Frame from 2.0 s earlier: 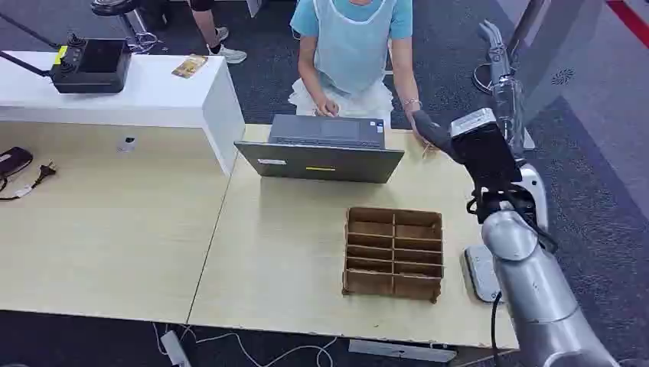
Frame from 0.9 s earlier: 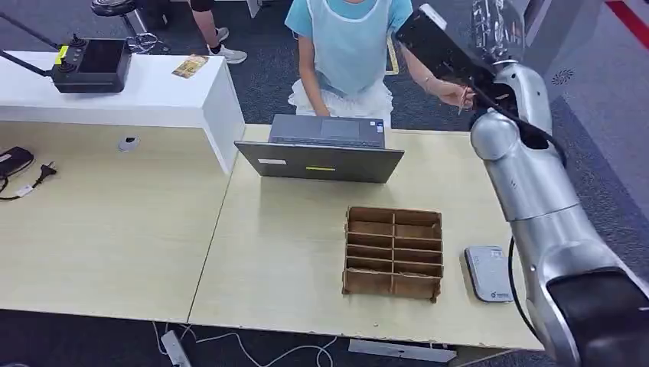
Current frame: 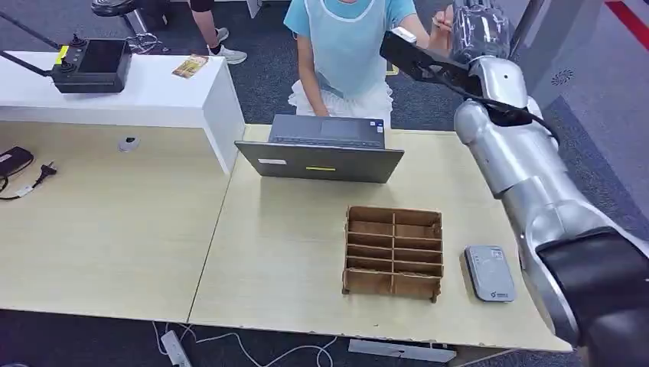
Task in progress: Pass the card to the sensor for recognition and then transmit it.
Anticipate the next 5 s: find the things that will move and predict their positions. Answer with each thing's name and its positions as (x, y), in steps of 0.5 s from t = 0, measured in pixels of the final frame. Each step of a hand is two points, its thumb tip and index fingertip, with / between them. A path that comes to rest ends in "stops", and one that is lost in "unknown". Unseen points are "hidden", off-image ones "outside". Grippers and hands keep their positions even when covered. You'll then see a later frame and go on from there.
yellow printed card: (452, 20) (449, 43) (467, 31) (469, 31) (479, 26) (471, 10) (520, 5) (567, 47) (581, 95) (567, 169) (546, 192)
right robot hand: (424, 43)/(461, 0) (436, 49)/(473, 0) (467, 41)/(475, 22) (474, 35)/(477, 23) (487, 25)/(491, 12) (489, 10)/(492, 0) (545, 6)/(548, 0) (587, 51)/(601, 39) (598, 96)/(611, 85) (583, 168)/(594, 159) (564, 188)/(573, 178)
human hand on the right: (443, 18)/(450, 7) (442, 43)/(453, 40) (457, 32)/(464, 26) (456, 32)/(465, 28) (461, 49)/(473, 50) (416, 124)/(435, 130) (410, 139)/(415, 143) stops

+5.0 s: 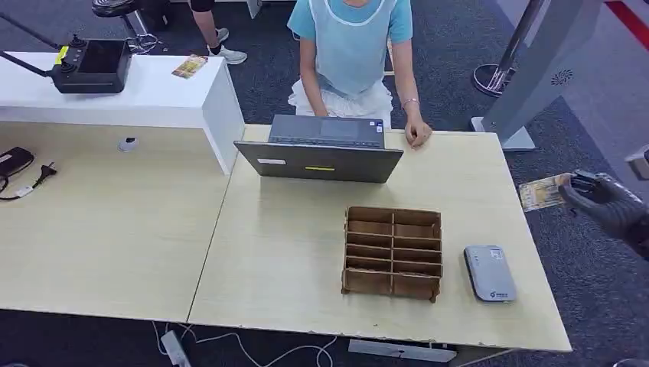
yellow printed card: (546, 192) (536, 204) (523, 226) (511, 242) (501, 254) (498, 264) (499, 267) (501, 265) (505, 248) (517, 198) (500, 141)
right robot hand: (564, 188)/(573, 178) (553, 200)/(562, 191) (540, 220)/(547, 211) (527, 235)/(532, 227) (516, 248)/(520, 240) (512, 259)/(517, 250) (512, 263)/(517, 253) (514, 261)/(519, 252) (519, 244)/(525, 235) (533, 193)/(539, 184) (517, 137)/(522, 125)

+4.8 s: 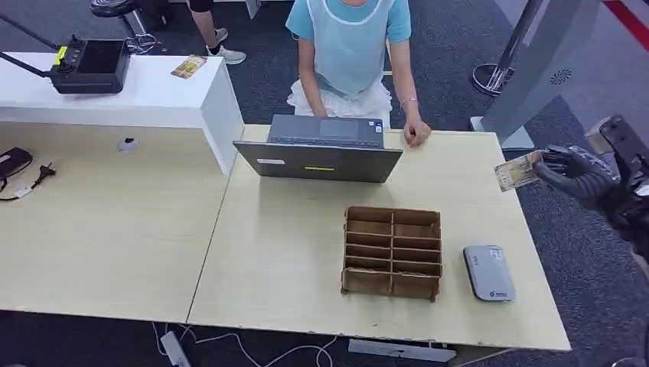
yellow printed card: (520, 170) (471, 98) (431, 40) (431, 43) (430, 47) (431, 50) (432, 49) (434, 47) (439, 47) (439, 47) (432, 67)
right robot hand: (537, 167)/(544, 156) (486, 92)/(491, 79) (444, 33)/(448, 18) (441, 38)/(446, 23) (439, 43)/(443, 28) (438, 47)/(443, 32) (439, 46)/(443, 32) (434, 51)/(447, 19) (425, 52)/(453, 6) (418, 45)/(459, 2) (443, 39)/(479, 6)
human hand on the right: (407, 140)/(412, 145) (407, 139)/(412, 144) (408, 137)/(413, 143) (411, 125)/(419, 138) (413, 113)/(425, 133) (416, 92)/(425, 113) (421, 71)/(426, 87) (426, 63)/(432, 77) (432, 60)/(439, 73) (434, 59)/(440, 70) (427, 74)/(428, 87)

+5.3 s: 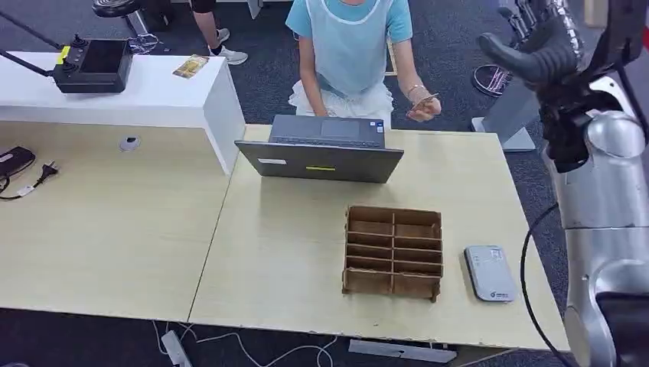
yellow printed card: (428, 98) (421, 128) stops
right robot hand: (483, 40)/(503, 9) (535, 110)/(536, 55) (521, 204)/(525, 132) (489, 249)/(507, 172) (463, 268)/(486, 193) (451, 274)/(467, 203) (448, 272)/(449, 206) (443, 281)/(440, 216) (438, 287)/(433, 230) (433, 291)/(425, 244) (425, 290)/(416, 247)
human hand on the right: (422, 100)/(416, 114) (419, 126)/(405, 138) (421, 128)/(404, 140) (419, 130)/(402, 136) stops

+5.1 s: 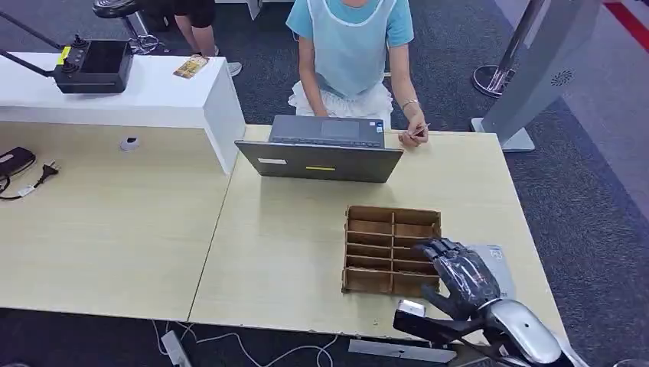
yellow printed card: (417, 275) (417, 275) (417, 275) (417, 275) (416, 271) (414, 266) (413, 260) (417, 243) (422, 230) (420, 186) (408, 129)
right robot hand: (424, 290)/(414, 247) (418, 288)/(409, 250) (416, 284)/(412, 252) (414, 280)/(407, 255) (415, 273)/(412, 262) (416, 268)/(413, 257) (419, 261)/(417, 249) (431, 245)/(429, 235) (439, 233)/(438, 222) (441, 192)/(438, 181) (429, 134)/(426, 124)

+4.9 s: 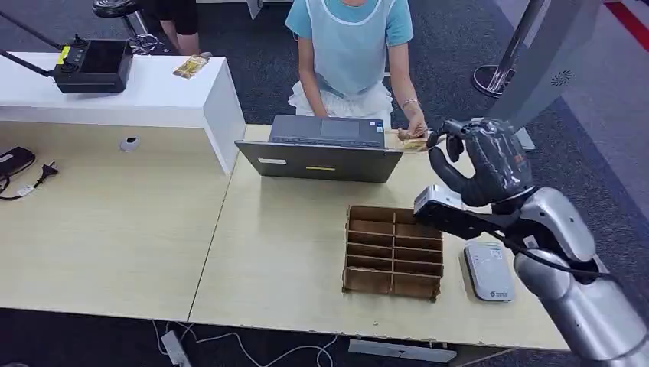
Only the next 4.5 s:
yellow printed card: (420, 131) (420, 132) (420, 132) (423, 129) (430, 125) (438, 121) (435, 77) (434, 61) (427, 53) (426, 53)
yellow printed card: (413, 145) (390, 67) hidden (375, 26) (399, 38) (423, 50) (433, 56) (433, 55) (429, 49) (426, 46)
right robot hand: (434, 151)/(431, 141) (408, 67)/(405, 55) (380, 10)/(380, 0) (383, 15)/(385, 2) (408, 31)/(411, 16) (433, 47)/(436, 31) (443, 55)/(446, 38) (443, 57)/(445, 34) (431, 74)/(426, 23) (432, 61)/(441, 4)
human hand on the right: (414, 133)/(400, 133) (414, 133)/(400, 134) (415, 133)/(401, 134) (417, 131)/(402, 138) (425, 124)/(419, 135) (434, 118)/(436, 133) (432, 71)/(439, 83) (434, 63)/(446, 74) (426, 57)/(431, 67) (426, 58)/(437, 69)

